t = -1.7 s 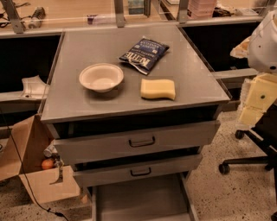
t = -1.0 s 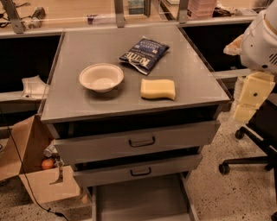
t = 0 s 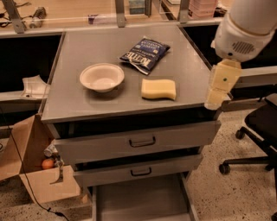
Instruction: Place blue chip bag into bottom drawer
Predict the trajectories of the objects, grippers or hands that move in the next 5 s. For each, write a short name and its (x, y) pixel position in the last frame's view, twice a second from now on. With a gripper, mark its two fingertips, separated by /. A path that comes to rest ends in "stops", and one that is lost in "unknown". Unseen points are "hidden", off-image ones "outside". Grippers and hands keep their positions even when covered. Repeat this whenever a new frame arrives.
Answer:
robot gripper: (212, 107)/(212, 45) (207, 104)/(209, 43) (196, 91)/(199, 34) (186, 77)/(191, 25) (175, 69)/(185, 24) (161, 60)/(178, 24) (151, 57)/(173, 26) (144, 54)/(169, 28) (137, 54)/(166, 29) (132, 53)/(163, 30) (131, 53)/(161, 32)

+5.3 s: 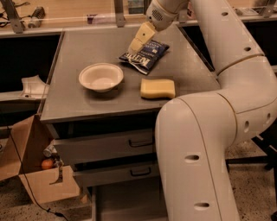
robot gripper: (131, 53)/(160, 33) (132, 54)/(159, 34) (134, 57)/(157, 37) (135, 60)/(156, 39) (131, 61)/(153, 41) (127, 64)/(150, 44) (127, 65)/(149, 45) (126, 68)/(148, 49) (127, 68)/(147, 51) (128, 69)/(147, 52) (130, 67)/(145, 54)

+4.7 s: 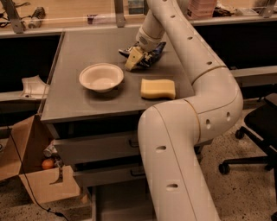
blue chip bag: (143, 54) (143, 54) (142, 54) (144, 53) (145, 53) (146, 52) (146, 51) (146, 48) (146, 41) (146, 34) (150, 26)
robot gripper: (128, 69)/(146, 53) (131, 66)/(144, 54) (133, 64)/(141, 56) (135, 62)/(142, 55) (137, 61)/(143, 55) (138, 59)/(143, 53) (138, 56)/(143, 51) (138, 51)/(143, 46) (140, 44)/(143, 39) (141, 37)/(144, 32) (145, 29)/(148, 24)

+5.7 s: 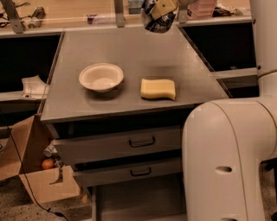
blue chip bag: (158, 15) (168, 12) (178, 10) (187, 7) (198, 12) (208, 22) (207, 25) (213, 43) (215, 49) (217, 72) (216, 88)
robot gripper: (154, 17)/(156, 12) (165, 14)/(167, 8) (176, 11)/(178, 5) (183, 8)/(184, 2) (193, 12)/(194, 7) (205, 21)/(205, 15) (204, 25)/(205, 19) (212, 42)/(212, 36) (214, 48)/(213, 42) (217, 72)/(216, 66) (216, 88)/(215, 82)

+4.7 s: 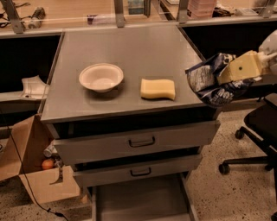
blue chip bag: (218, 80) (215, 92) (212, 104) (197, 130) (192, 139) (183, 157) (169, 177) (167, 183) (155, 195) (149, 201) (136, 214)
robot gripper: (218, 80)/(217, 74) (215, 92)/(214, 86) (212, 104)/(210, 99) (198, 129)/(197, 124) (193, 138)/(192, 133) (183, 156)/(183, 151) (171, 177)/(170, 172) (167, 182)/(167, 178) (155, 194)/(155, 190) (150, 201)/(150, 197) (136, 213)/(136, 209)

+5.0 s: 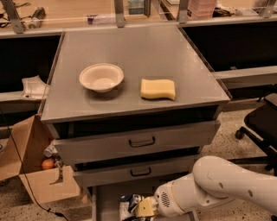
blue chip bag: (136, 214) (137, 213) (140, 215) (142, 215) (145, 216) (147, 217) (147, 217) (150, 215) (151, 215) (150, 213) (149, 213)
robot gripper: (136, 213)/(136, 209) (137, 213)/(137, 209) (139, 215)/(139, 211) (141, 216)/(141, 212) (144, 216)/(144, 213) (147, 217)/(146, 214) (146, 218)/(146, 214) (150, 216)/(149, 212) (150, 216)/(149, 212) (150, 214)/(149, 210) (149, 213)/(148, 210)

